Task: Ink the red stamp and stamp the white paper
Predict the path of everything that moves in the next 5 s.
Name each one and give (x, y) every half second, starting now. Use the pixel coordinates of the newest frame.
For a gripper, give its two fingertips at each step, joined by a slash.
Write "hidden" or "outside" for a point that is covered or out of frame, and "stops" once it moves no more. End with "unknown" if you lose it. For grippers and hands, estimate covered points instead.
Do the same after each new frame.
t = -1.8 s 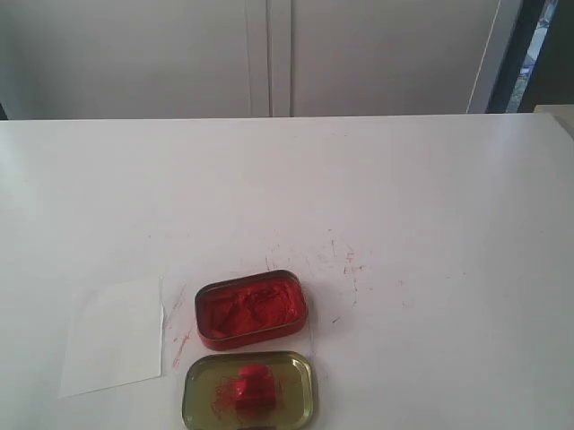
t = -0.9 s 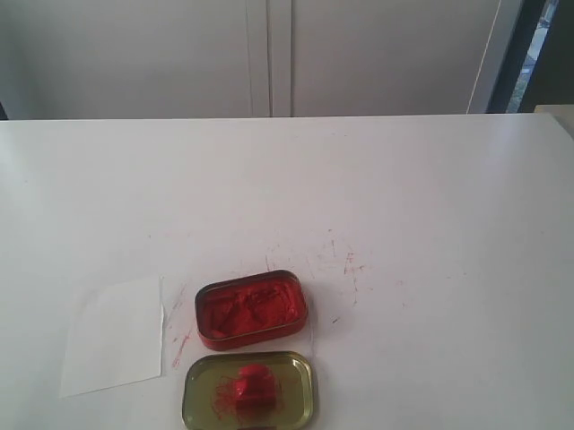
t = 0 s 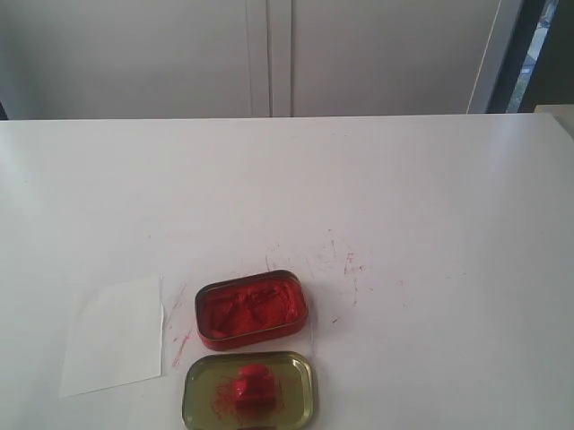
robot's left gripper: outside outside outside outside outside outside outside outside outside (65, 303)/(68, 305) (151, 307)/(154, 309)

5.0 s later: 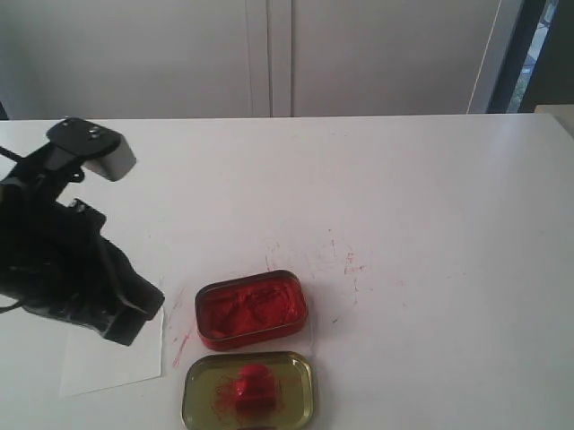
red stamp: (255, 391) (255, 391) (255, 391) (255, 391) (255, 391) (255, 391) (255, 391) (255, 391) (244, 355) (233, 319) (228, 286)
robot's left gripper: (151, 307)/(154, 309) (192, 321)/(194, 325) (222, 386)/(224, 390) (243, 358)/(255, 387) (245, 358)/(261, 395) (249, 369)/(264, 403) (244, 372)/(256, 407) (249, 377)/(260, 411) (251, 384)/(257, 400) (240, 351)/(246, 369) (224, 271)/(231, 284)

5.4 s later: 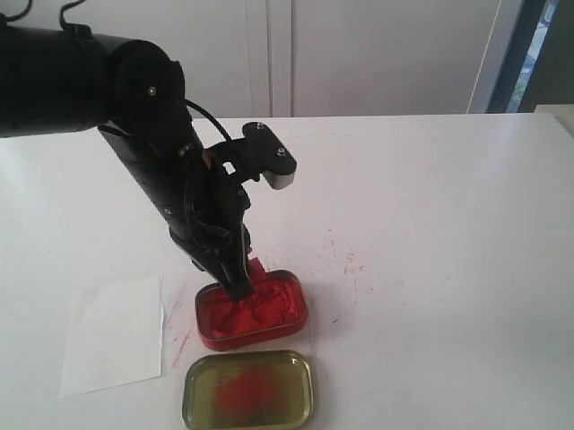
red stamp: (244, 271) (248, 286) (253, 296) (258, 299) (263, 301) (264, 302) (263, 299) (261, 294) (259, 289) stops
robot's left gripper: (239, 270)/(247, 282) (251, 297)/(258, 309) (273, 296)/(281, 307) (265, 302)/(272, 314) (265, 312)/(272, 325) (264, 315)/(272, 327) (264, 309)/(271, 321) (254, 311)/(261, 324) (264, 289)/(271, 301) stops

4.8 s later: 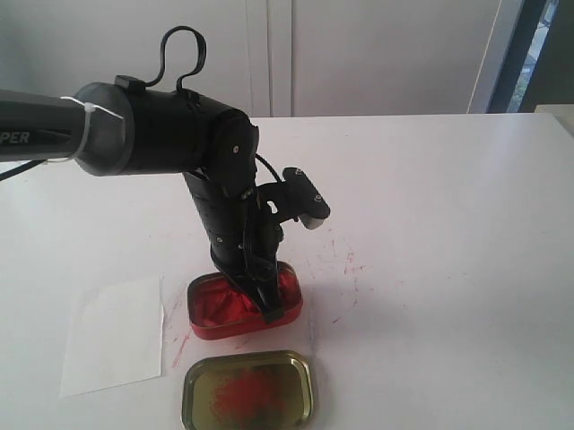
red stamp: (257, 289) (257, 290) (251, 286) (236, 286) (220, 288) (161, 318) (43, 338) (44, 317) (69, 320) (99, 306) (107, 317)
red ink tin: (245, 300) (244, 309) stops
robot's left gripper: (261, 292)/(268, 304) (260, 294)/(267, 306) (249, 303)/(256, 316) (242, 275)/(251, 287) (215, 280)/(226, 292) (146, 313)/(157, 327) (22, 327)/(34, 342) (17, 311)/(31, 321) (52, 317)/(66, 326) (91, 306)/(104, 313) (106, 318)/(118, 325)

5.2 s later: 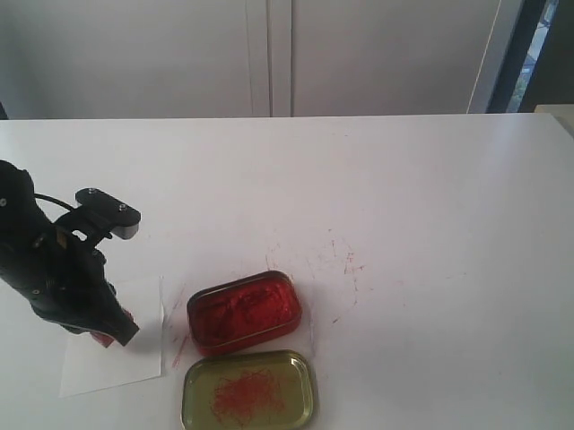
red stamp: (109, 323) (110, 331) (114, 325) (117, 322) (118, 322) (118, 322) (118, 322) (118, 322) (117, 322) (111, 320) (111, 310)
white paper: (114, 335) (115, 334) (120, 328) (122, 326) (123, 325) (124, 324) (124, 324) (124, 324) (124, 324) (117, 334) (116, 336)
robot's left gripper: (105, 321)/(117, 328) (107, 331)/(119, 338) (112, 334)/(124, 342) (113, 334)/(125, 341) (114, 333)/(126, 340) (114, 334)/(126, 341) (114, 333)/(126, 340) (114, 333)/(126, 340) (114, 329)/(126, 336) (106, 323)/(118, 330) (106, 307)/(119, 314)

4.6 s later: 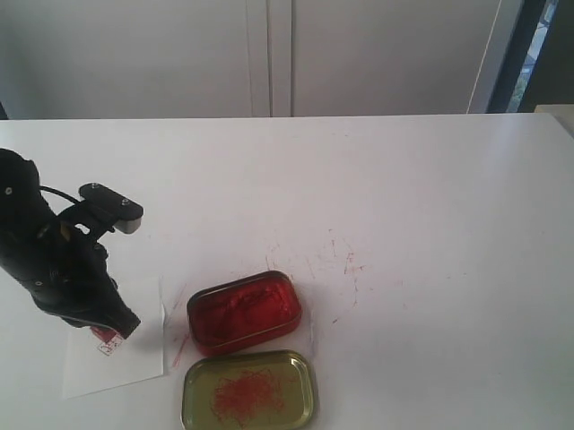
red stamp: (109, 320) (111, 307) (138, 337) (162, 366) (143, 380) (147, 388) (152, 396) (162, 353) (165, 330) (167, 328) (167, 337)
robot's left gripper: (106, 317)/(118, 325) (108, 306)/(121, 313) (151, 315)/(163, 320) (154, 367)/(161, 375) (127, 398)/(135, 402) (130, 408)/(140, 410) (142, 403)/(153, 402) (152, 352)/(159, 347) (158, 340)/(164, 335) (160, 335)/(166, 331) (163, 348)/(169, 343)

